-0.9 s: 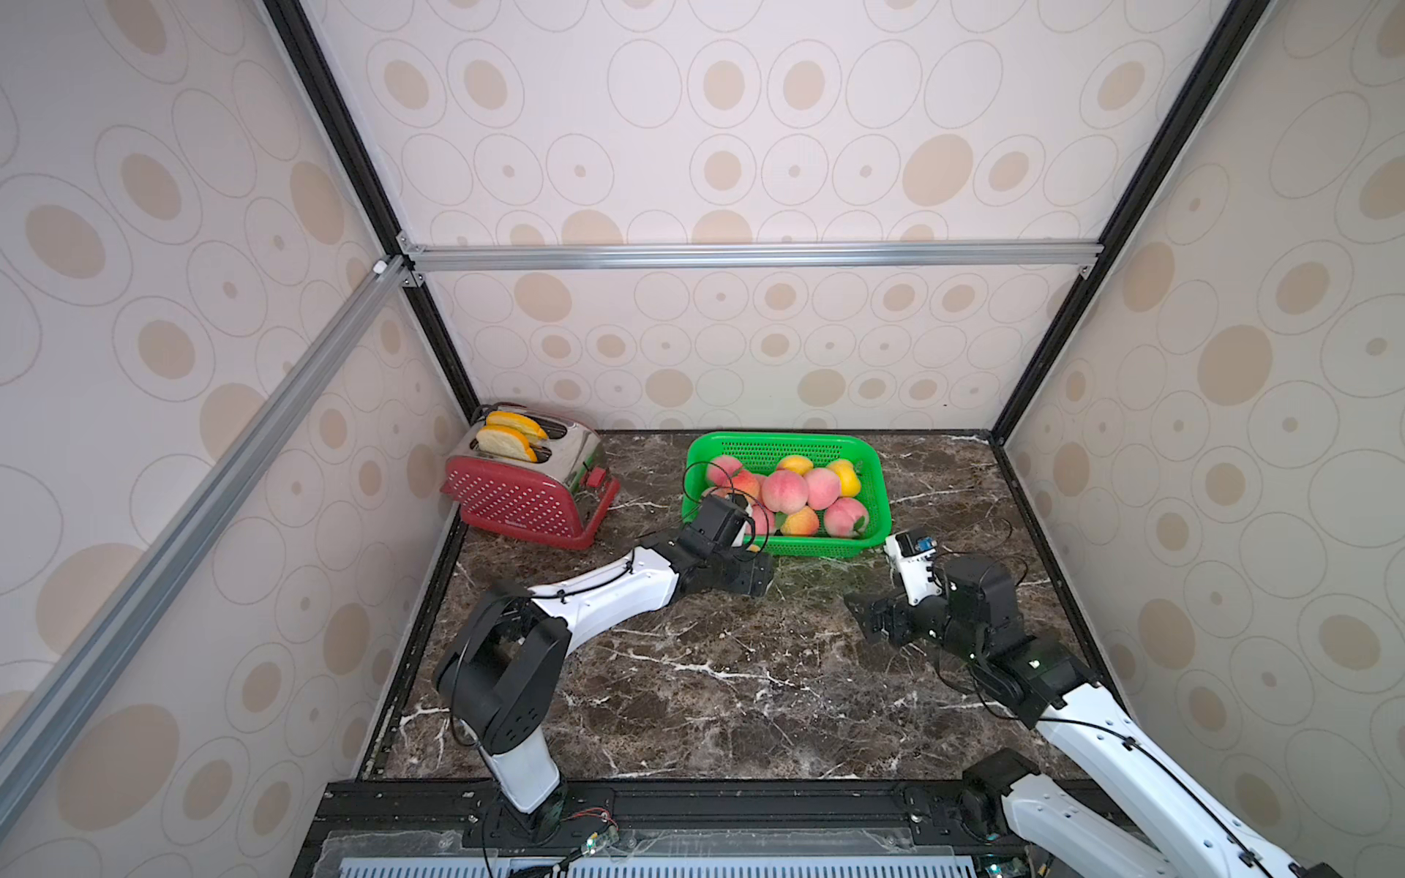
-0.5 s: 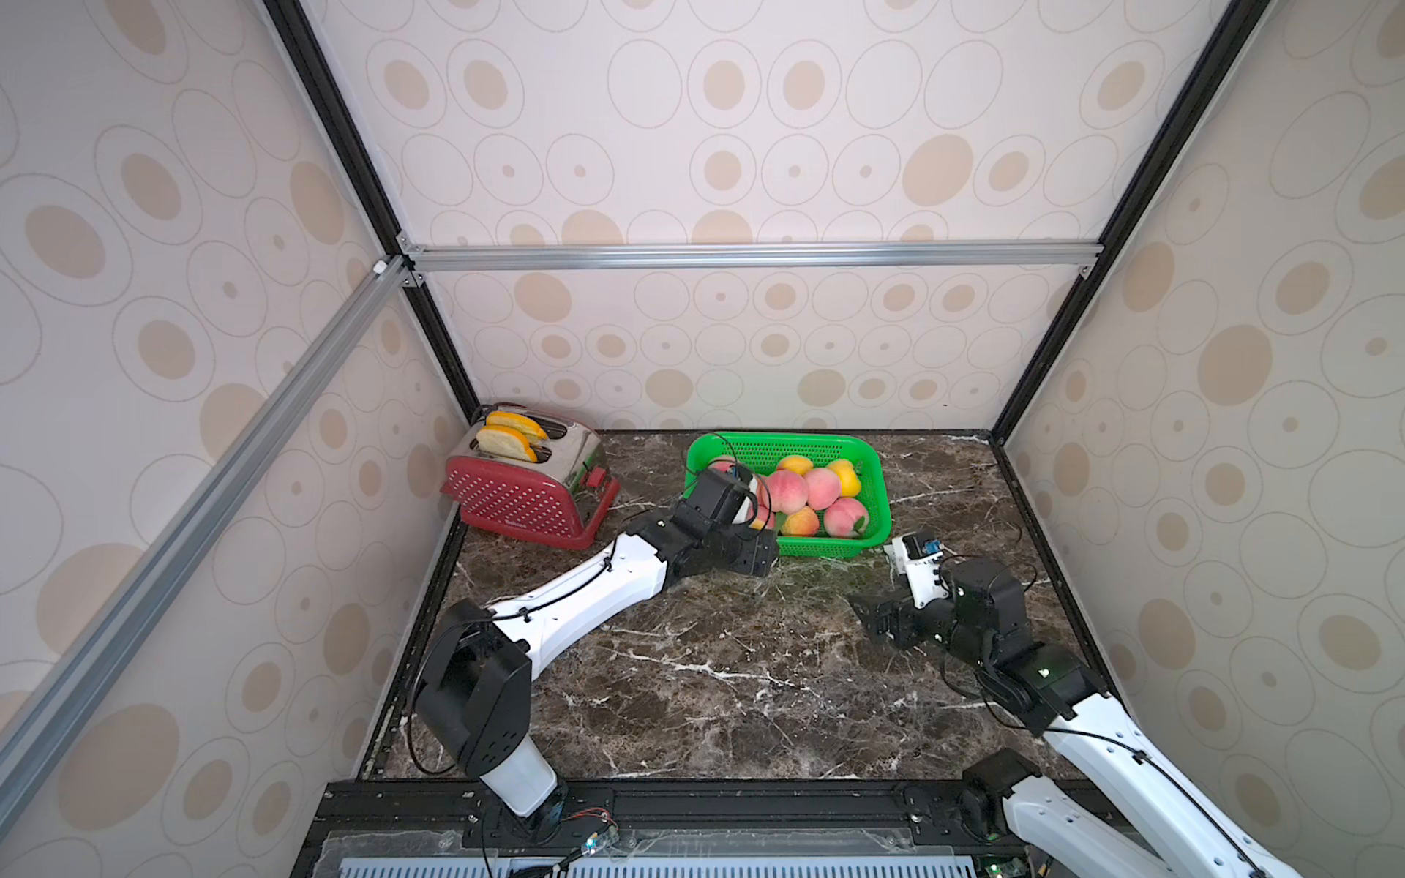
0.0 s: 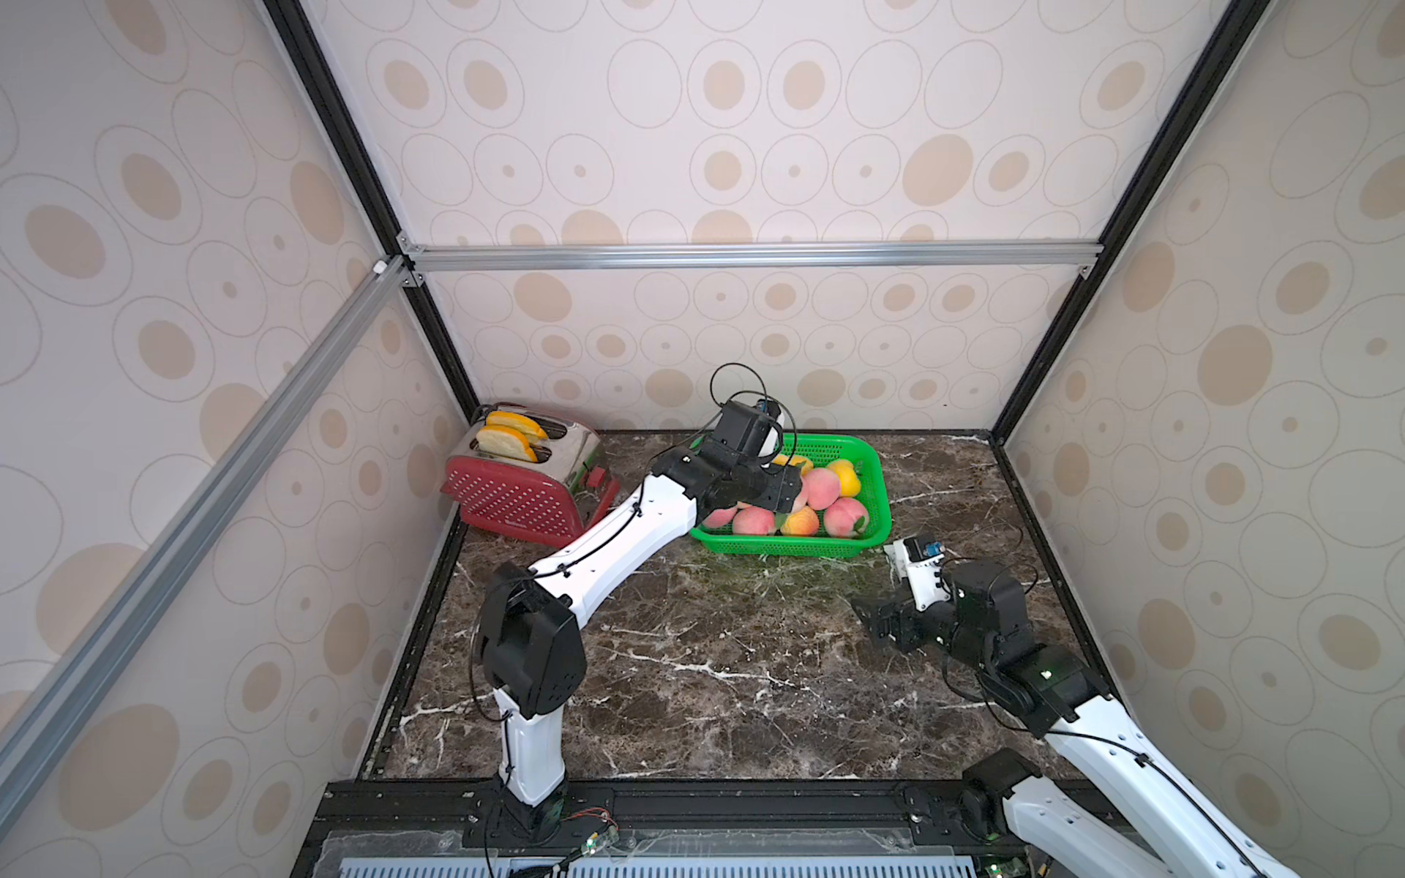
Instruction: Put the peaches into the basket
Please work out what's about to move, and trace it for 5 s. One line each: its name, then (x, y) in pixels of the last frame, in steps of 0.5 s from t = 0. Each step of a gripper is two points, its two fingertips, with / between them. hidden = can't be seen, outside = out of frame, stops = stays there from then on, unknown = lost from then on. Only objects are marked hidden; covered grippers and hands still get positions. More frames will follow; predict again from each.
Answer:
yellow-orange peach: (782, 472) (760, 441) (764, 440) (768, 439) (761, 441) (757, 445) (757, 450) stops
robot's left gripper: (753, 477)/(796, 485) (740, 445)/(780, 452) (750, 436)/(788, 446) (748, 440)/(784, 448) (742, 436)/(777, 444) (736, 446)/(771, 453) (734, 445)/(773, 453) (732, 445)/(773, 454) (705, 435)/(752, 445) (586, 504)/(644, 503) (552, 566)/(609, 566)
robot's right gripper: (852, 601)/(899, 588) (855, 600)/(902, 586) (856, 607)/(903, 594) (853, 606)/(899, 594) (850, 603)/(896, 592) (850, 602)/(896, 590) (849, 602)/(896, 590) (853, 601)/(901, 588) (876, 604)/(931, 595) (927, 587)/(992, 591) (929, 585)/(991, 585)

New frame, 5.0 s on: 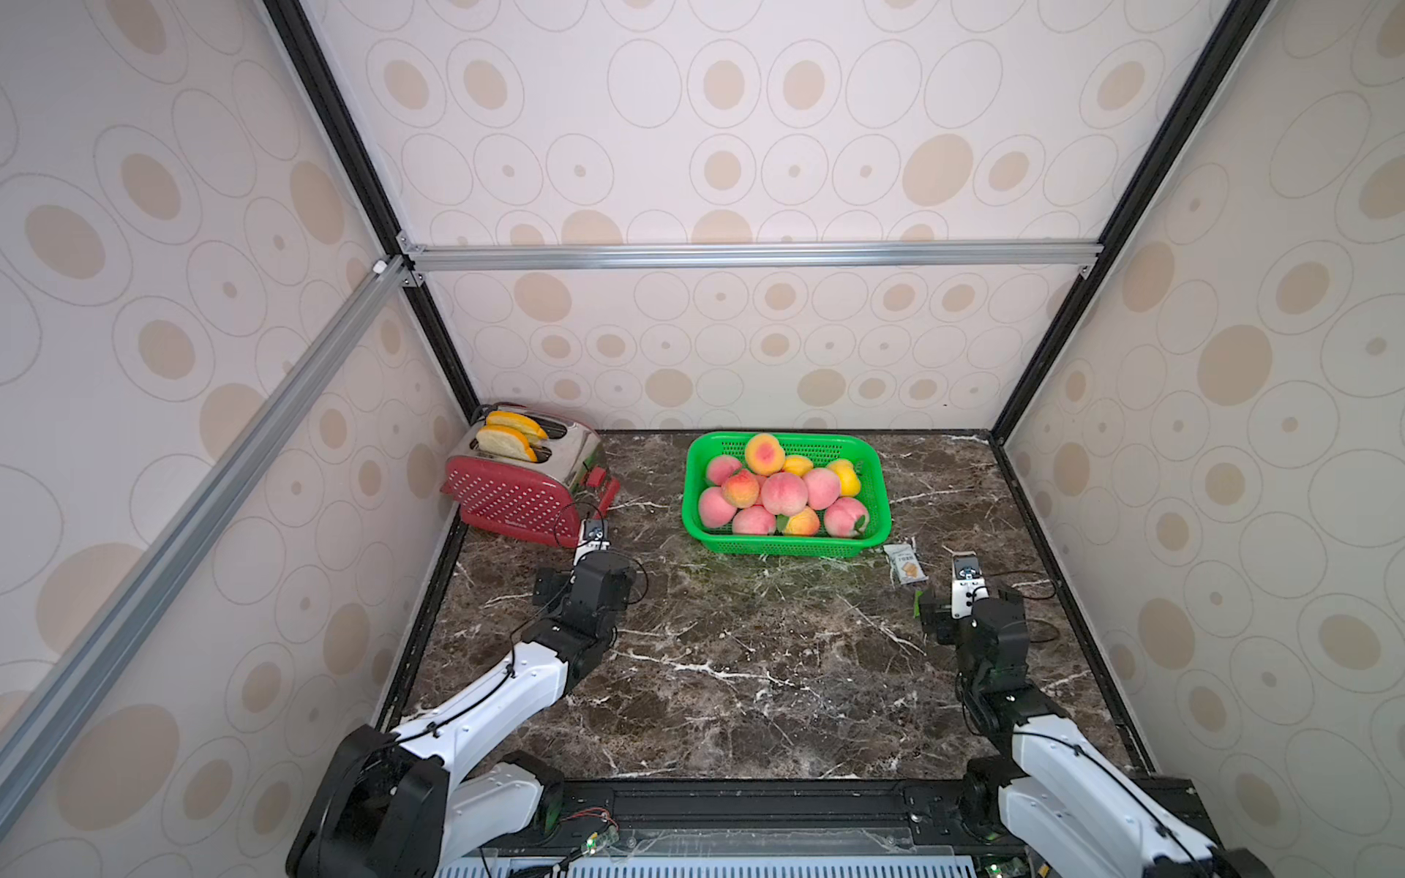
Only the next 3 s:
robot's left gripper: (552, 566)/(609, 566) (539, 557)/(593, 559) (525, 554)/(578, 548) stops
robot's right gripper: (929, 585)/(991, 585) (914, 559)/(970, 555) (914, 549)/(968, 548) (915, 551)/(970, 550) (917, 550)/(971, 550) (934, 554)/(989, 560) (928, 551)/(983, 556)

